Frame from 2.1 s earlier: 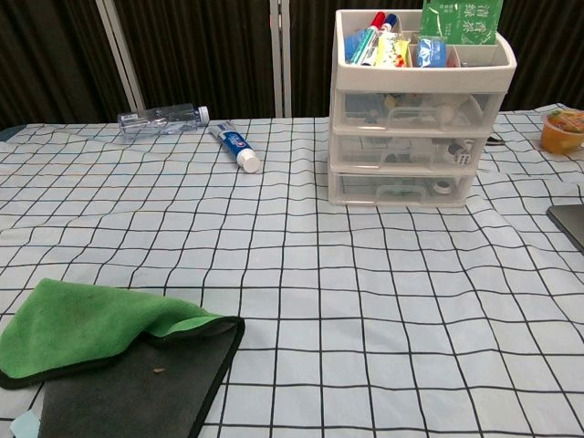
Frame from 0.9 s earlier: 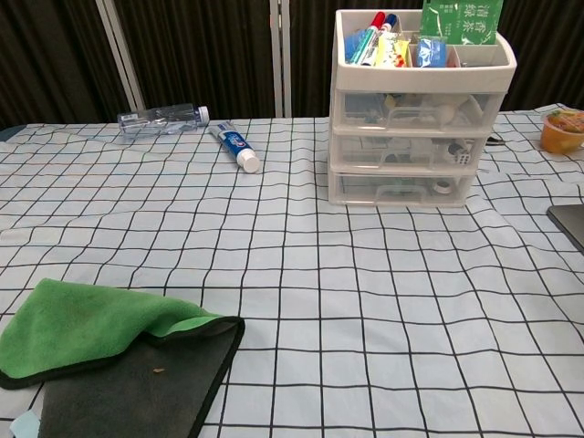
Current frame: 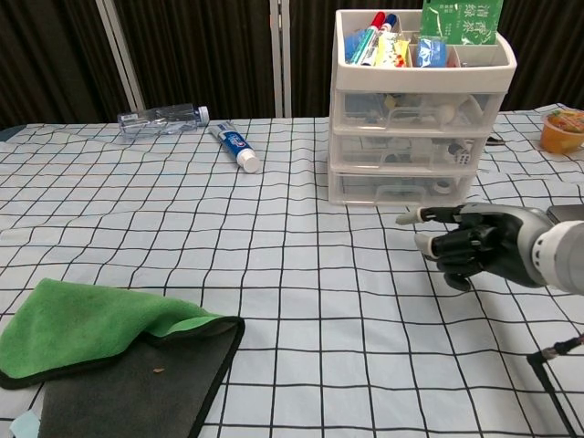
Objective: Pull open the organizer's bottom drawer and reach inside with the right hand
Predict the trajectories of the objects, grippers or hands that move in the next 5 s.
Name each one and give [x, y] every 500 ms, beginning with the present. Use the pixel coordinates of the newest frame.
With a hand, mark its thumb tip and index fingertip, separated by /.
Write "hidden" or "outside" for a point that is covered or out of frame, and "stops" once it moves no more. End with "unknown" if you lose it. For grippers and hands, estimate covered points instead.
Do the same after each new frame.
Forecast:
white plastic drawer organizer: [413, 108] [413, 108] [413, 108] [413, 108] [412, 107] [411, 106] [406, 107] [395, 112] [392, 118] [390, 122] [388, 125]
clear plastic drawer: [398, 181] [398, 181] [398, 181] [398, 181] [397, 180] [395, 179] [391, 182] [381, 189] [378, 200] [377, 210] [375, 221]
small white ring: [443, 188] [443, 188] [443, 188] [443, 188] [441, 188] [439, 188] [435, 191] [426, 200] [425, 209] [425, 218] [425, 229]
right robot hand: [417, 238]/[398, 221] [388, 217]/[377, 208] [382, 211]/[380, 203] [382, 203]/[391, 199] [380, 198]/[388, 201] [376, 195]/[385, 199] [369, 197]/[379, 200] [357, 204]/[369, 208] [354, 218]/[368, 220] [356, 230]/[365, 232] [374, 250]/[359, 241]

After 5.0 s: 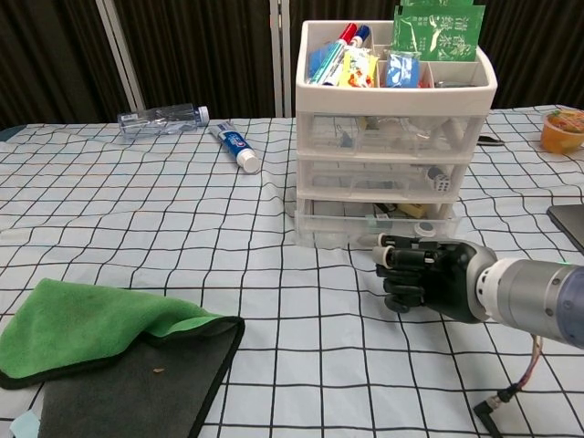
white plastic drawer organizer: [388, 125] [388, 125] [388, 125] [388, 125] [388, 125] [386, 125] [380, 126] [377, 127] [376, 128] [376, 131] [375, 133]
clear plastic drawer: [375, 221] [375, 221] [375, 221] [375, 221] [375, 222] [375, 230] [371, 249] [366, 256] [365, 260] [366, 266] [366, 272]
small green box with barcode: [379, 224] [379, 224] [379, 224] [379, 224] [379, 224] [380, 234] [382, 257] [377, 269] [374, 275] [375, 283] [373, 287]
yellow eraser: [412, 207] [412, 207] [412, 207] [412, 207] [412, 207] [413, 215] [413, 233] [410, 244] [410, 249] [410, 255] [409, 260]
black staple remover: [382, 202] [382, 202] [382, 202] [382, 202] [383, 202] [382, 209] [379, 226] [376, 235] [375, 239] [375, 245] [373, 249]
small white ring: [425, 229] [425, 229] [425, 229] [425, 229] [426, 229] [429, 239] [435, 262] [431, 280] [430, 287] [431, 294] [429, 300]
right robot hand: [374, 250]/[359, 241] [387, 239]/[375, 227] [427, 231]/[404, 209] [447, 234]/[422, 207] [449, 242]/[425, 221] [447, 245]/[425, 234] [446, 246]/[428, 253] [439, 261]/[423, 271] [438, 269]/[421, 280] [439, 283]/[419, 287] [432, 296]/[405, 281]

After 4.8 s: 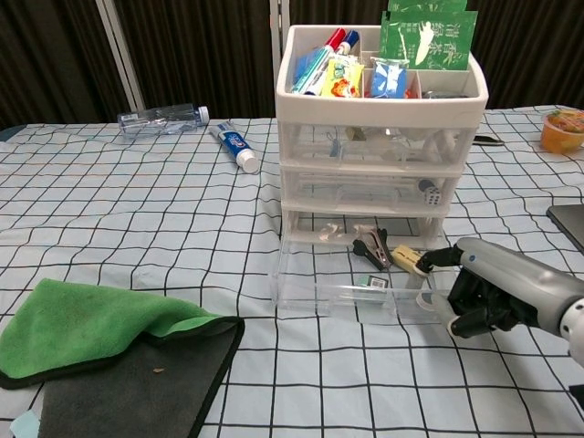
right robot hand: [435, 297]/[411, 292] [428, 294]/[398, 263] [418, 287]/[393, 245] [404, 262]/[395, 229] [392, 241]/[396, 223] [393, 258]/[401, 243] [391, 263]/[398, 248] [378, 268]/[380, 253] [377, 281]/[364, 258] [372, 283]/[348, 246] [374, 278]/[344, 241]

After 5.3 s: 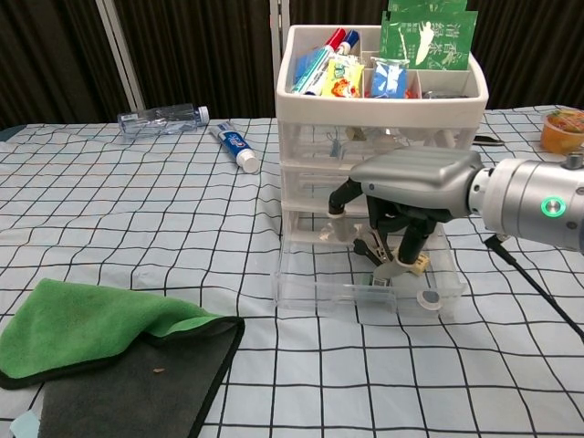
right robot hand: [375, 275]/[343, 240] [391, 276]/[356, 243] [399, 282]/[361, 251] [398, 286]/[359, 262] [389, 284]/[351, 265] [381, 283]/[339, 262] [389, 284]/[342, 265] [396, 287]/[335, 267] [396, 290]/[326, 272] [394, 293]/[332, 281] [394, 295]/[348, 289]

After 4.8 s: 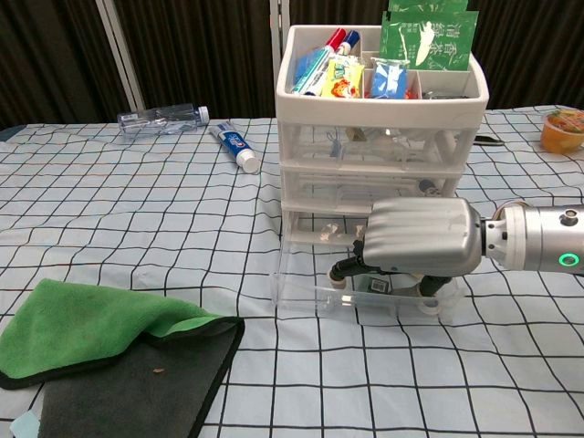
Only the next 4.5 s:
small green box with barcode: [373, 290] [381, 292] [388, 287] [381, 276] [384, 241] [423, 203] [495, 218] [535, 266] [577, 287] [576, 288]
right robot hand: [392, 293]/[340, 287] [398, 298]/[363, 294] [402, 297]/[370, 288] [393, 292]/[364, 277] [394, 260]/[367, 237] [433, 225]/[406, 198] [509, 230]/[478, 202] [566, 226]/[516, 197] [582, 187]/[543, 166] outside

